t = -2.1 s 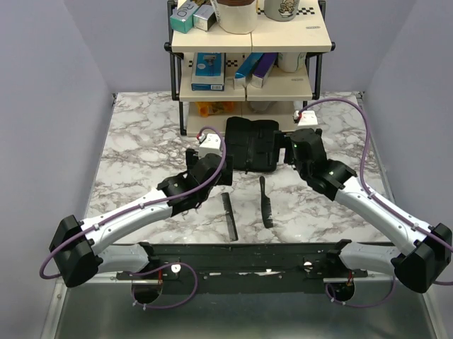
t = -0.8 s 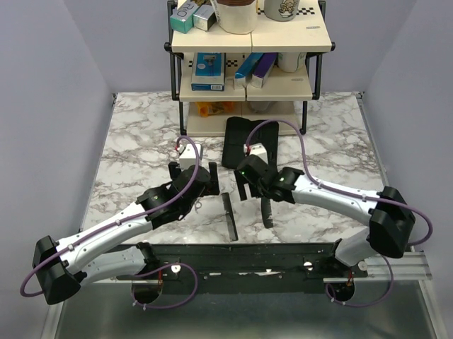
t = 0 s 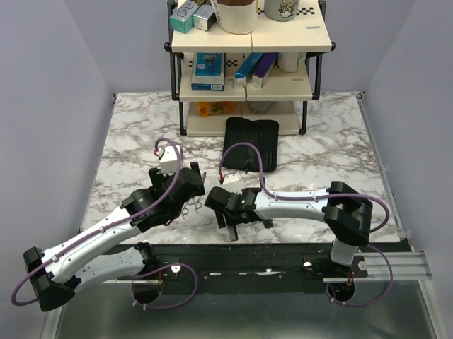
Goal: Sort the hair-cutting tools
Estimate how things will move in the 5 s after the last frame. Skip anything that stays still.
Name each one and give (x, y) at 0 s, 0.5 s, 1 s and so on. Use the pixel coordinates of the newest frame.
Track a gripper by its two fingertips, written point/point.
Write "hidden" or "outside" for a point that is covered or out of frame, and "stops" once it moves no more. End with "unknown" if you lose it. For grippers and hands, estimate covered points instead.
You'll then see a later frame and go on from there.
black straight comb: (229, 216) (229, 216) (229, 216) hidden hidden hidden hidden hidden (246, 221) hidden hidden
robot's left gripper: (172, 182)/(197, 179) (159, 181)/(184, 174) (163, 183)/(188, 177) (165, 182)/(190, 177) (165, 182)/(190, 176) (167, 181)/(192, 176) (169, 182)/(193, 177) (172, 183)/(196, 179) (202, 192)/(223, 196) (226, 206)/(239, 213) (230, 214)/(237, 218)
robot's right gripper: (224, 221)/(242, 215) (226, 227)/(238, 223) (228, 228)/(234, 227) (227, 240)/(242, 237) (229, 249)/(246, 244) (228, 250)/(244, 247) (229, 251)/(242, 249) (238, 250)/(244, 249) (259, 241)/(263, 237) (259, 236)/(262, 231) (252, 237)/(256, 231)

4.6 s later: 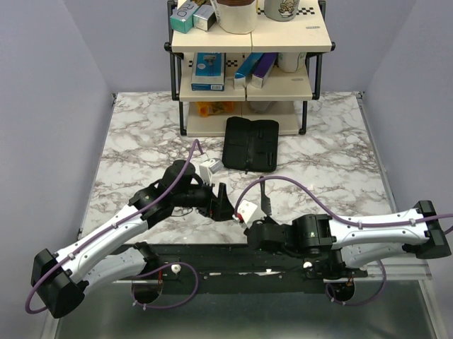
black straight comb: hidden hidden hidden (217, 196) (221, 191) (223, 189) (226, 188) (229, 186) (235, 176) (253, 162) (263, 157)
robot's left gripper: (227, 209)/(239, 215) (230, 214)/(236, 218) (231, 213)/(231, 213) (218, 193)/(218, 193) (212, 187)/(212, 187) (214, 185)/(214, 185) (214, 183)/(214, 183) (214, 183)/(214, 183) (211, 184)/(214, 184) (200, 178)/(209, 173) (219, 182)/(229, 175)
robot's right gripper: (258, 237)/(261, 231) (252, 237)/(255, 231) (249, 235)/(255, 226) (245, 204)/(264, 192) (235, 176)/(253, 168) (237, 190)/(243, 182) (241, 194)/(242, 187) (243, 188)/(243, 186) (246, 186)/(246, 186) (265, 167)/(265, 167) (277, 162)/(277, 162)

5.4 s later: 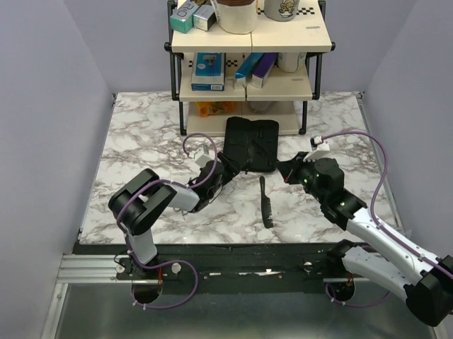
black straight comb: (268, 155) (268, 155) (269, 155) (270, 152) (271, 161) (272, 168) (274, 173) (278, 170) (274, 169) (274, 171) (271, 174)
black zip tool case: (251, 144) (251, 144) (251, 144) (247, 149) (250, 178) (253, 190) (253, 195) stops
robot's left gripper: (229, 169)/(240, 161) (228, 168)/(237, 160) (229, 163)/(229, 163) (221, 154)/(221, 154) (224, 173)/(224, 173) (221, 189)/(221, 189) (219, 185)/(219, 185) stops
robot's right gripper: (278, 163)/(278, 163) (278, 164)/(278, 164) (279, 166)/(279, 166) (284, 164)/(284, 164) (283, 170)/(283, 170) (282, 181)/(282, 181) (280, 182)/(280, 182) (285, 164)/(285, 164) (284, 169)/(284, 169) (286, 172)/(286, 172) (286, 166)/(286, 166)

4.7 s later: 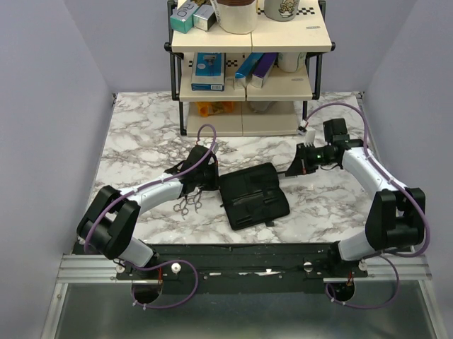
black straight comb: (273, 175) (269, 173) (265, 173) (259, 175) (254, 176) (253, 177) (253, 180) (254, 185) (256, 180) (257, 175) (261, 172)
black comb with handle: (267, 201) (267, 200) (267, 200) (267, 199) (266, 199) (265, 199) (267, 197) (269, 194) (270, 188) (272, 182) (273, 181)
black zip tool case: (254, 196) (254, 196) (254, 196) (253, 195) (252, 195) (252, 194) (253, 194) (257, 192) (258, 186) (260, 179) (264, 176)
robot's left gripper: (222, 185)/(222, 185) (221, 185)/(221, 185) (221, 186)/(221, 186) (220, 186)/(220, 186) (220, 185)/(220, 185) (219, 185)/(219, 185) (219, 184)/(219, 184) (223, 183)/(223, 183) (224, 182)/(224, 182) (231, 172)/(231, 172) (236, 171)/(236, 171)
robot's right gripper: (286, 174)/(286, 174) (285, 166)/(285, 166) (280, 171)/(280, 171) (269, 165)/(269, 165) (260, 170)/(260, 170) (256, 172)/(256, 172) (253, 169)/(257, 169) (252, 166)/(267, 164) (258, 157)/(276, 150) (263, 178)/(283, 173) (269, 188)/(289, 184)

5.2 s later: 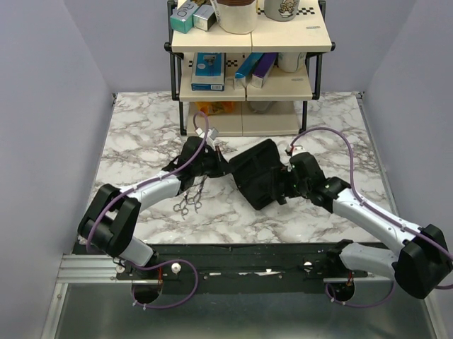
black straight comb: (258, 171) (256, 164) (254, 159) (254, 159) (255, 165) (254, 169) (253, 172) stops
black comb with handle: (273, 181) (272, 180) (272, 180) (272, 180) (270, 196) (269, 207) (268, 217) (268, 221) (269, 223) (264, 228) (259, 231)
black zip tool case: (261, 174) (259, 166) (257, 161) (257, 161) (257, 166) (256, 170) (255, 174) stops
robot's left gripper: (233, 168)/(233, 168) (230, 160)/(230, 160) (230, 156)/(230, 156) (230, 157)/(230, 157) (229, 163)/(229, 163) (225, 170)/(225, 170) (224, 170)/(225, 170) (222, 170)/(228, 169) (217, 170)/(226, 168) (212, 173)/(222, 170) (228, 198)/(237, 198)
robot's right gripper: (271, 190)/(292, 187) (273, 196)/(292, 194) (274, 197)/(288, 196) (276, 197)/(283, 197) (271, 214)/(277, 213) (276, 245)/(282, 244) (269, 247)/(284, 245) (269, 248)/(286, 247) (269, 248)/(278, 248) (271, 250)/(280, 248) (282, 259)/(289, 252)

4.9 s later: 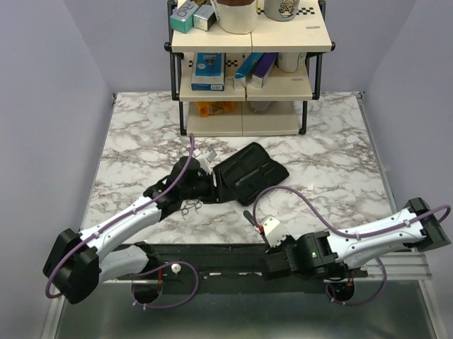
black comb with handle: (260, 231) (251, 232) (243, 242) (238, 243) (231, 229) (233, 195) (235, 181) (236, 177) (236, 174) (236, 170) (238, 161)
robot's left gripper: (227, 197)/(237, 197) (225, 223)/(232, 224) (222, 229)/(228, 230) (225, 232)/(225, 232) (220, 223)/(220, 223) (214, 184)/(214, 184) (214, 177)/(214, 177) (214, 173)/(214, 173) (215, 168)/(215, 168) (216, 164)/(216, 164) (216, 159)/(216, 159)
robot's right gripper: (282, 259)/(289, 253) (279, 256)/(284, 248) (265, 259)/(269, 250) (258, 260)/(262, 250) (246, 213)/(267, 199) (264, 160)/(280, 160) (256, 168)/(258, 170) (258, 165)/(258, 168) (259, 159)/(258, 161) (258, 161)/(258, 162) (257, 157)/(257, 157)

